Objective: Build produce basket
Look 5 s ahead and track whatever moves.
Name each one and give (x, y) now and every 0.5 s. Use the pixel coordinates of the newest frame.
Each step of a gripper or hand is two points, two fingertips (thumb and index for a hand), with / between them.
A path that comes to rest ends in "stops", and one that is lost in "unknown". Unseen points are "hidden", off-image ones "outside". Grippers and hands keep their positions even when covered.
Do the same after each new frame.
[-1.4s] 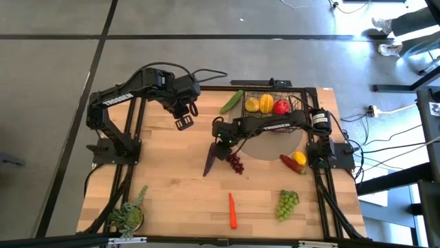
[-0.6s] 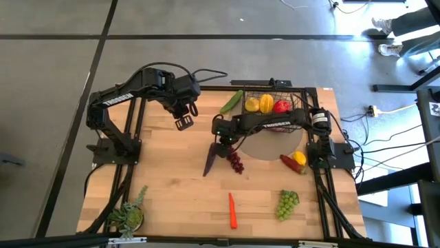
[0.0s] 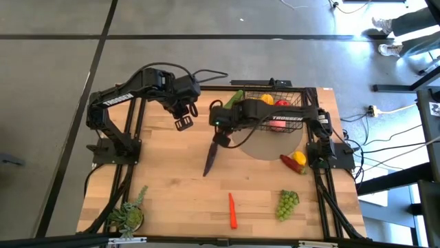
dark red grape bunch: hidden hidden hidden (287, 99) (286, 99) (283, 99) (280, 99) (279, 99) (274, 107) (270, 114) (267, 118)
robot's left gripper: (185, 111)/(186, 112) (191, 109)/(192, 111) (204, 103)/(205, 105) (209, 99)/(210, 101) (214, 95)/(214, 97) stops
robot's right gripper: (223, 125)/(223, 125) (238, 102)/(238, 102) (266, 72)/(266, 72) (284, 77)/(284, 77) (277, 84)/(277, 84) (276, 85)/(276, 85) (270, 89)/(270, 89) (270, 91)/(270, 91) (270, 98)/(270, 98) (265, 109)/(265, 109) (263, 113)/(263, 113)

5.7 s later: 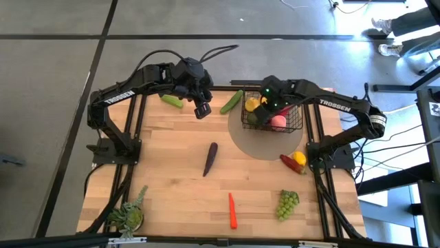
robot's left gripper: (211, 94)/(212, 96) (206, 96)/(206, 98) (200, 98)/(201, 100) (192, 109)/(193, 110) (191, 122)/(192, 123) (185, 108)/(186, 109) (185, 106)/(186, 107) (192, 120)/(192, 121) (183, 108)/(185, 109) (179, 95)/(180, 97) (178, 93)/(178, 95)
robot's right gripper: (261, 109)/(265, 107) (268, 117)/(271, 113) (285, 134)/(288, 129) (288, 141)/(291, 136) (284, 139)/(287, 135) (270, 129)/(274, 125) (259, 126)/(262, 122) (255, 133)/(255, 127) (251, 121)/(254, 116) (239, 114)/(241, 109) (231, 109)/(233, 104)

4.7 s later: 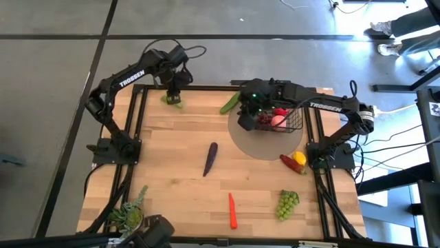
human hand on the left: outside outside (132, 241)/(126, 231) (131, 241)/(125, 231) (130, 242)/(123, 232) (131, 240)/(126, 230) (142, 233)/(144, 220) (142, 232)/(143, 219) (140, 231)/(142, 217) (142, 229)/(143, 216) (144, 231)/(143, 218)
robot's left gripper: (178, 94)/(178, 95) (177, 92)/(177, 94) (177, 92)/(176, 94) (177, 93)/(177, 94) (173, 90)/(173, 92) (175, 92)/(174, 102) (180, 93)/(180, 102) (179, 95)/(179, 104) stops
robot's right gripper: (238, 113)/(240, 109) (222, 103)/(224, 98) stops

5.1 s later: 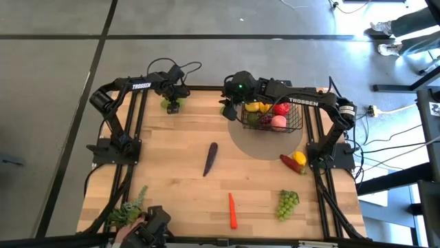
light green gourd: (173, 103) (173, 103) (174, 101) (179, 98) (205, 94) (231, 97) (247, 104) (253, 112) stops
human hand on the left: (144, 231)/(143, 218) (147, 232)/(145, 220) (151, 235)/(150, 223) (156, 240)/(154, 230) outside outside outside outside outside outside outside
robot's left gripper: (178, 97)/(178, 106) (178, 99)/(178, 106) (180, 100)/(180, 104) (186, 97)/(186, 101) (206, 88)/(206, 92) (238, 92)/(238, 96) (256, 101)/(256, 105) (257, 109)/(257, 113) stops
robot's right gripper: (219, 101)/(221, 96) (219, 101)/(221, 96) (219, 101)/(221, 96) (220, 101)/(221, 96) (237, 87)/(239, 82) (254, 81)/(257, 76) (259, 84)/(263, 79) stops

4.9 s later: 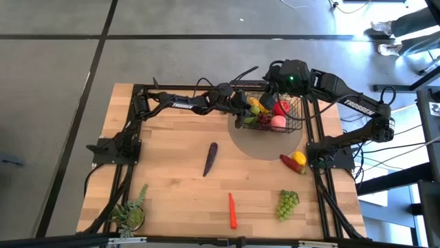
robot's left gripper: (255, 110)/(256, 114) (255, 109)/(256, 116) (254, 101)/(255, 109) (239, 100)/(241, 108) (216, 108)/(219, 115) (204, 133)/(209, 138) (203, 139)/(209, 144) (207, 149)/(214, 154) (211, 154)/(218, 159) (208, 156)/(215, 161) (206, 164)/(214, 168)
robot's right gripper: (259, 84)/(263, 79) (259, 84)/(263, 79) (259, 84)/(263, 79) (259, 84)/(262, 79) (256, 107)/(257, 102) (262, 113)/(263, 108) (262, 119)/(262, 114) (265, 123)/(264, 118) stops

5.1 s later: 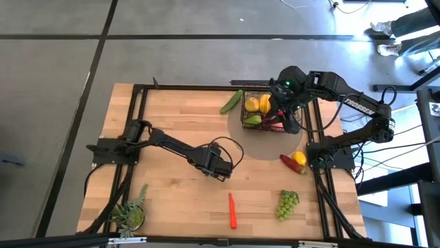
purple eggplant: (210, 158) (212, 158) (215, 158) (225, 143) (238, 118) (249, 102) (256, 99) (258, 101) stops
robot's left gripper: (207, 164)/(214, 169) (210, 166)/(217, 171) (212, 167)/(215, 169) (213, 161)/(215, 162) (223, 132)/(224, 134) (244, 109)/(245, 110) (254, 104)/(254, 105) (256, 109)/(256, 110) stops
robot's right gripper: (267, 124)/(266, 119) (267, 124)/(265, 119) (266, 123)/(264, 118) (268, 122)/(266, 116) (271, 114)/(270, 108) (270, 110)/(270, 104) (271, 105)/(271, 99) (270, 104)/(270, 98) (270, 104)/(270, 98) (270, 105)/(270, 98) (269, 97)/(270, 91)

